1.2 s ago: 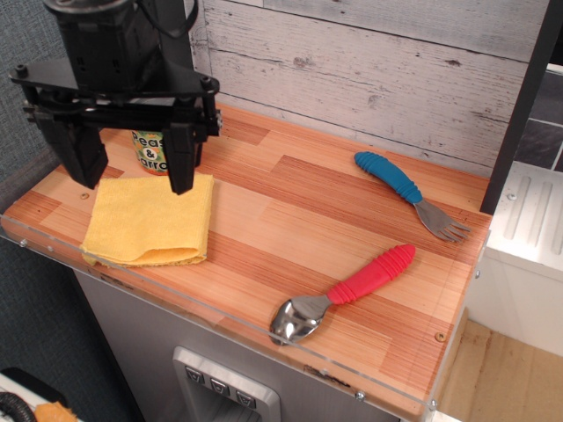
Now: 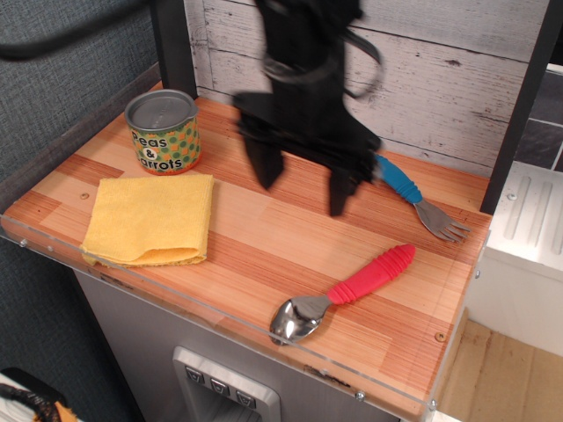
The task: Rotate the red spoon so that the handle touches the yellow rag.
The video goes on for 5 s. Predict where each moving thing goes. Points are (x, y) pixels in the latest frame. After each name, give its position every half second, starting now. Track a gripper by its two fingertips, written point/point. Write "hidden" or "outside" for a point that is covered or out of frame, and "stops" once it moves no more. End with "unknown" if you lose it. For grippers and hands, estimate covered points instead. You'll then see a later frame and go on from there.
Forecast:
red-handled spoon: (340, 293) (340, 293) (340, 293) (340, 293) (340, 294) (324, 274) (309, 252) (324, 265) (332, 280) (318, 282) (307, 290)
black robot gripper: (267, 188)/(335, 215) (312, 228)/(369, 262) (335, 254)/(385, 293) (346, 266)/(384, 299) (351, 274)/(377, 299) (333, 255)/(359, 272) (303, 233)/(335, 240) (293, 248)/(325, 241) (292, 278)/(311, 258) (281, 293)/(292, 269) (271, 301)/(281, 277)

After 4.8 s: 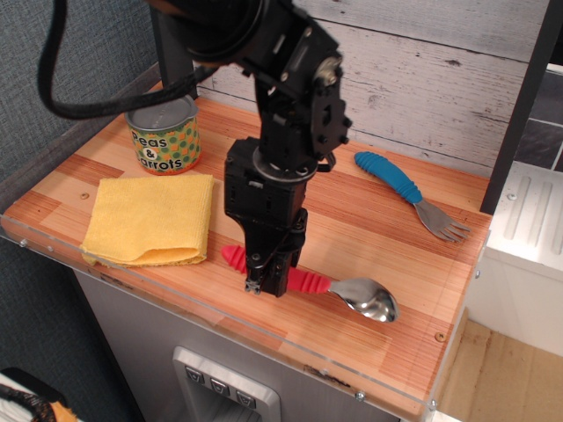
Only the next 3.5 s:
red-handled spoon: (311, 283) (304, 297) (303, 301) stops
black robot gripper: (274, 295)/(284, 271) (267, 308)/(280, 282) (263, 316)/(283, 279) (259, 315)/(287, 269) (256, 274)/(294, 229) (251, 216)/(306, 188) (267, 177)/(343, 173) (296, 186)/(373, 192)

